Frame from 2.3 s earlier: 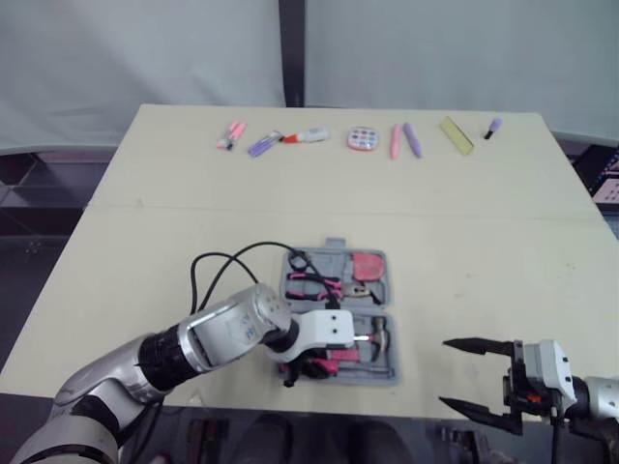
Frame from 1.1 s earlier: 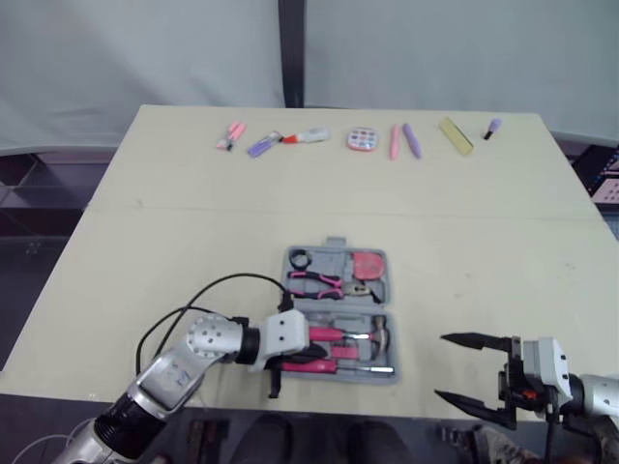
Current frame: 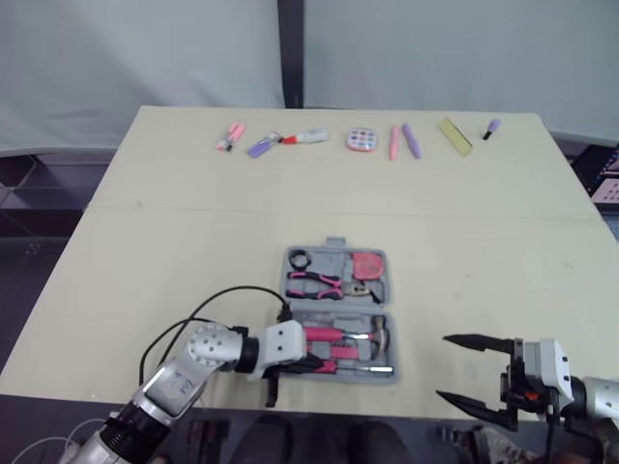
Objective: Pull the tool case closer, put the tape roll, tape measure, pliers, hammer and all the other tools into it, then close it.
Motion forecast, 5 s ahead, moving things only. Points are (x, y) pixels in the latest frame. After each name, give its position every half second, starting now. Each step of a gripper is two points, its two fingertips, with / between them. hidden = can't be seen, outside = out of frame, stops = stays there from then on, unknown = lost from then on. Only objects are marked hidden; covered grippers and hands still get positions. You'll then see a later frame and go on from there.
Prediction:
left gripper: (325, 362)/(323, 366) (326, 362)/(324, 366) (312, 348)/(311, 353) (287, 325)/(289, 333) (196, 328)/(227, 340) (204, 319)/(227, 327) (241, 304)/(246, 308) (262, 302)/(263, 305) (279, 303)/(280, 305) (286, 305)/(286, 307) (287, 313)/(287, 315)
right gripper: (442, 337)/(435, 391) (443, 339)/(437, 392) (441, 333)/(432, 384) (436, 322)/(423, 370) (437, 331)/(412, 367) (426, 326)/(409, 347) (412, 316)/(408, 322) (402, 311)/(401, 314) (391, 307)/(390, 309) (381, 307)/(381, 309) (380, 314)/(380, 316)

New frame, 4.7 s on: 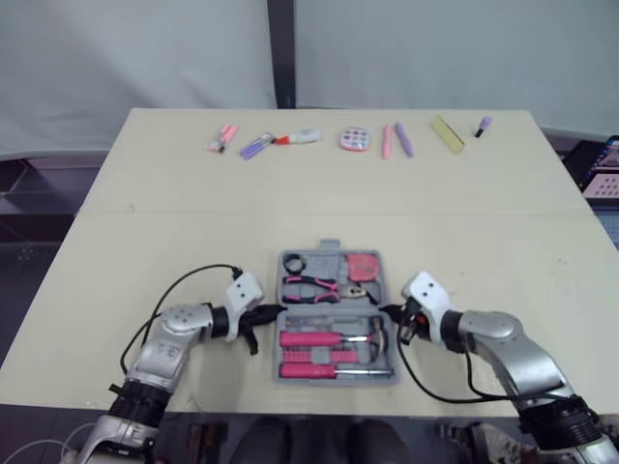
grey tool case: (333, 317) (335, 327) (334, 333) (334, 339) stops
left gripper: (287, 307)/(287, 309) (287, 316)/(287, 319) (286, 321)/(286, 323) (285, 326)/(285, 328) (286, 328)/(286, 330) (266, 322)/(266, 324) (265, 332)/(265, 335) (286, 355)/(286, 359) (304, 372)/(304, 376) (308, 369)/(308, 373) (309, 369)/(309, 373)
right gripper: (378, 307)/(378, 309) (381, 318)/(381, 320) (381, 323)/(381, 325) (380, 329)/(380, 331) (381, 331)/(381, 333) (406, 315)/(405, 317) (419, 296)/(413, 299) (415, 282)/(399, 288) (410, 273)/(387, 280) (390, 274)/(380, 277) (367, 276)/(365, 276)

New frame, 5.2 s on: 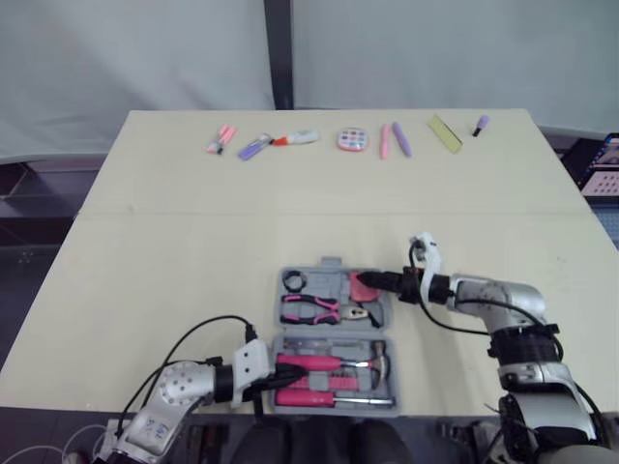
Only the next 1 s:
grey tool case: (334, 341) (337, 355) (339, 369)
left gripper: (309, 369)/(309, 373) (251, 354)/(251, 357) (193, 338)/(193, 341)
right gripper: (359, 278)/(357, 276) (381, 306)/(379, 325) (404, 333)/(402, 374)

